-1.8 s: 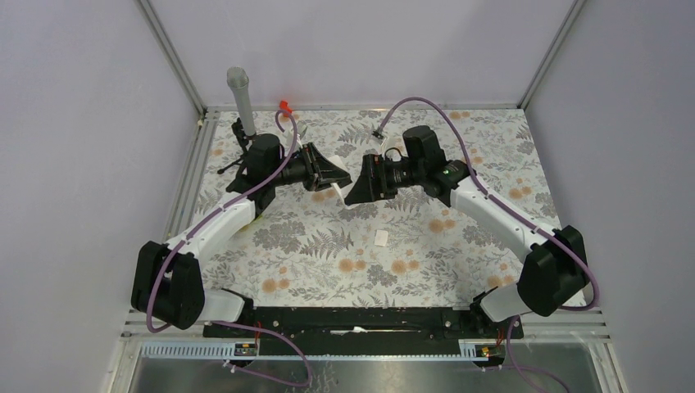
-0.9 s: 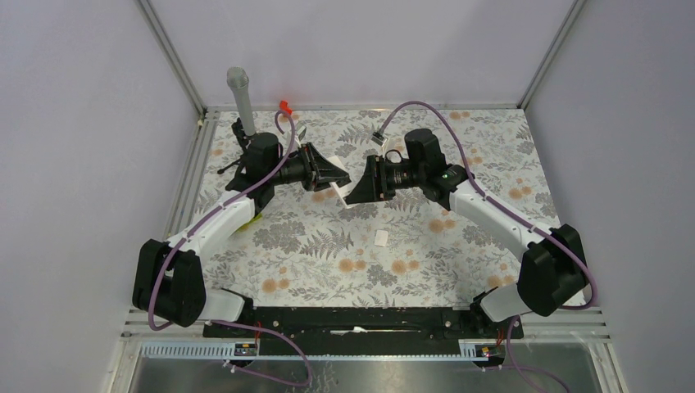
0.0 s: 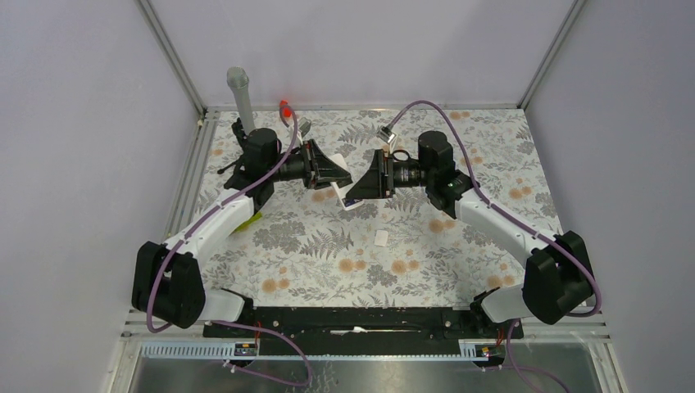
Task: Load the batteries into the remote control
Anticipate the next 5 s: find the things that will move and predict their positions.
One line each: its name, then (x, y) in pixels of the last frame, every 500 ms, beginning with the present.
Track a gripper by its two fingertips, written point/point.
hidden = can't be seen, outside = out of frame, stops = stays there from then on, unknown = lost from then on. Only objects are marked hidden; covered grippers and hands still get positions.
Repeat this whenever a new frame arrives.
white remote control with red face: (344, 181) (341, 176) (333, 179) (323, 177) (307, 161) (300, 151) (300, 149) (304, 149) (329, 164) (343, 176) (342, 180)
robot's left gripper: (349, 177)/(350, 174) (346, 171)/(347, 169) (341, 169)/(342, 168) (329, 171)/(330, 172) (306, 151)/(309, 151) (301, 142)/(305, 142) (301, 141)/(304, 141) (304, 141)/(307, 140) (340, 160)/(343, 159) (347, 171)/(349, 170) (345, 176)/(348, 175)
robot's right gripper: (346, 195)/(352, 195) (348, 198)/(352, 197) (365, 180)/(379, 174) (378, 233)/(394, 216) (378, 243)/(386, 223) (382, 246)/(389, 227) (383, 244)/(388, 230) (385, 219)/(394, 206) (382, 206)/(392, 192) (357, 210)/(367, 197) (353, 205)/(365, 192)

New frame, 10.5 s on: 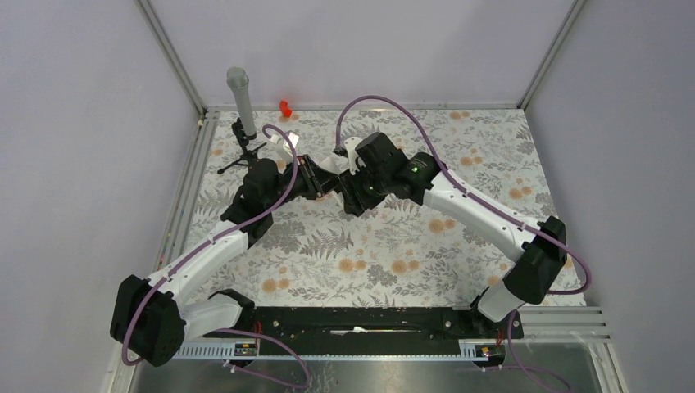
white remote control with red face: (341, 181) (341, 185) (340, 188) (340, 193) (342, 202) (343, 208) (344, 202) (343, 185) (341, 173) stops
small white battery cover: hidden hidden hidden hidden hidden (355, 220) (356, 213) (356, 196) (355, 184) (354, 180) (353, 179)
robot's left gripper: (342, 179)/(344, 178) (341, 179)/(344, 179) (344, 184)/(346, 183) (345, 193)/(347, 191) (346, 196)/(348, 194) (346, 203)/(347, 200) (344, 194)/(345, 191) (343, 177)/(343, 174) (339, 166)/(339, 162) stops
robot's right gripper: (347, 209)/(360, 199) (346, 208)/(359, 198) (347, 212)/(362, 202) (347, 218)/(362, 207) (340, 216)/(358, 204) (332, 206)/(353, 194) (367, 171)/(389, 175) (357, 176)/(372, 189) (355, 175)/(364, 187) (354, 175)/(359, 183) (352, 172)/(356, 177)

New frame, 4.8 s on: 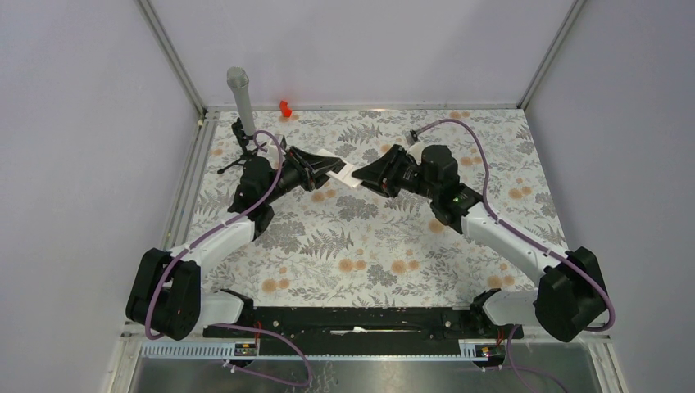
white remote control with red face: (340, 169) (339, 166) (337, 161) (340, 165) (346, 175) (349, 187) (348, 190) (348, 186) (349, 180) hidden hidden
small white battery cover: (353, 179) (352, 175) (350, 168) (351, 173) (355, 189) (356, 205) (354, 209) (353, 205) (353, 199) hidden hidden
robot's left gripper: (342, 164)/(341, 160) (342, 161)/(341, 157) (337, 154)/(337, 150) (337, 153)/(337, 149) (350, 169)/(350, 166) (354, 183)/(355, 181) (355, 185)/(356, 184) (353, 182)/(355, 180) (321, 176)/(338, 166) (289, 185)/(314, 174) (286, 187)/(312, 176)
robot's right gripper: (353, 173)/(357, 179) (351, 171)/(354, 175) (347, 159)/(349, 163) (347, 157)/(351, 161) (358, 164)/(373, 162) (360, 201)/(369, 194) (354, 207)/(357, 202) (348, 201)/(348, 200) (361, 191)/(363, 190) (411, 201)/(416, 200) (423, 214)/(429, 211)

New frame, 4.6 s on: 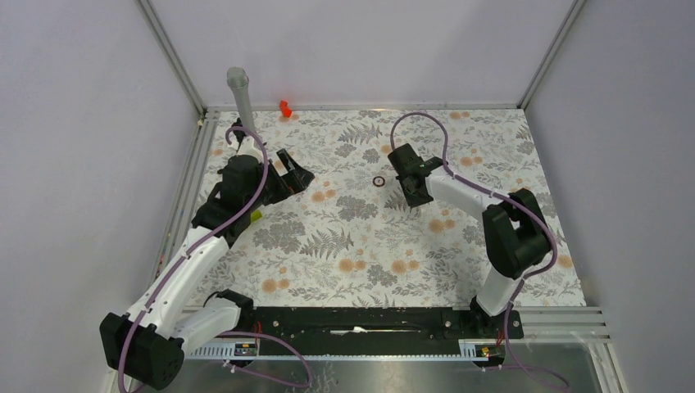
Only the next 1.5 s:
robot's left gripper: (287, 186)/(312, 175) (285, 188)/(311, 178) (276, 186)/(303, 176) (238, 189)/(271, 181)
robot's right gripper: (419, 203)/(423, 201) (421, 213)/(429, 210) (403, 207)/(421, 202) (453, 167)/(488, 173)

